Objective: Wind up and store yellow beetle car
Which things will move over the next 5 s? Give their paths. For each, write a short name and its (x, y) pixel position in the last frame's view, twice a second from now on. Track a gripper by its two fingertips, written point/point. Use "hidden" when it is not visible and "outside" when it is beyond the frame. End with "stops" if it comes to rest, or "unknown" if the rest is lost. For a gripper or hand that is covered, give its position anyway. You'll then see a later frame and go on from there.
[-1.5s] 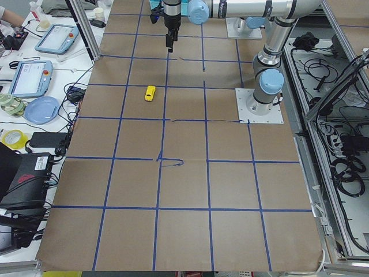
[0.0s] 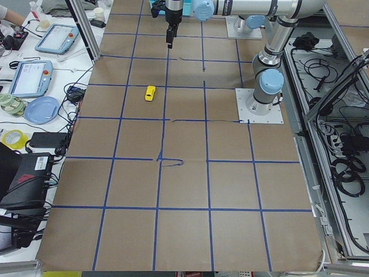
robot's left gripper: (170, 49)/(174, 38) (172, 48)/(176, 37) (173, 47)/(176, 36) (173, 47)/(176, 36) (173, 47)/(176, 36) (172, 49)/(176, 38) (169, 54)/(175, 44) (160, 67)/(170, 59) (155, 76)/(168, 71) (148, 80)/(163, 79) (143, 83)/(157, 83)

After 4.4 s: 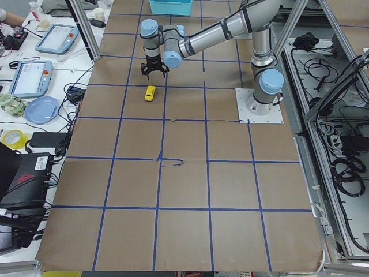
yellow toy beetle car: (150, 93) (150, 93) (150, 93) (150, 93) (150, 93) (150, 93) (150, 93) (151, 95) (151, 98) (152, 102) (152, 106)
robot's left gripper: (149, 80)/(164, 77) (144, 82)/(158, 82) (143, 85)/(157, 86) (142, 88)/(156, 89) (144, 89)/(157, 90) (144, 90)/(157, 90) (145, 92)/(157, 92) (148, 94)/(155, 94) (149, 99)/(156, 99) (149, 105)/(156, 105) (150, 107)/(156, 107)

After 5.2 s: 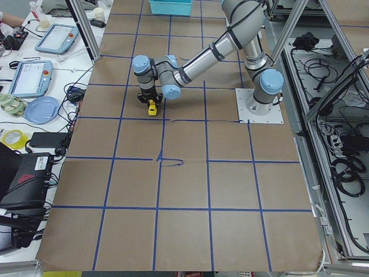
yellow toy beetle car: (152, 108) (153, 109) (152, 114) (152, 119) (153, 124) (154, 128) (157, 117) (160, 106) (163, 91) (167, 68) hidden
robot's left gripper: (150, 107)/(157, 107) (150, 108)/(157, 108) (149, 113)/(156, 113) (150, 118)/(157, 118) (151, 124)/(158, 125) (152, 128)/(159, 129) (150, 129)/(161, 130) (148, 128)/(161, 129) (148, 127)/(161, 128) (146, 119)/(159, 120) (148, 101)/(161, 101)

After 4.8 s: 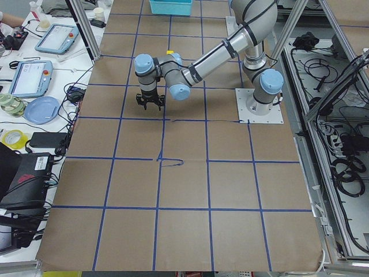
yellow toy beetle car: (170, 55) hidden (170, 55) (170, 55) (170, 55) (170, 55) (169, 52) (167, 40) (164, 28) (162, 14) (161, 5)
robot's left gripper: (147, 109)/(160, 110) (151, 85)/(164, 83) (161, 58)/(173, 52) (169, 48)/(178, 39) (172, 44)/(177, 34) (171, 41)/(173, 31) (167, 41)/(169, 30) stops
robot's right gripper: outside outside (179, 13)/(170, 7) (177, 38)/(165, 34) (176, 48)/(163, 47) (177, 54)/(164, 53) (175, 56)/(166, 55) (172, 52)/(165, 51) (169, 34)/(163, 32) (165, 13)/(160, 11) outside

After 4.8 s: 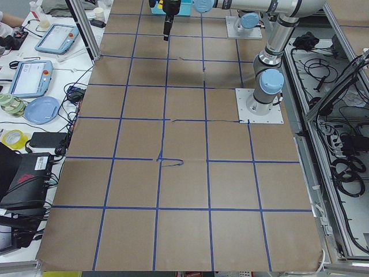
robot's right gripper: (165, 6)/(160, 4) outside outside (179, 2)/(175, 1) (177, 2)/(173, 1) (176, 3)/(172, 1) (175, 0)/outside outside outside outside outside

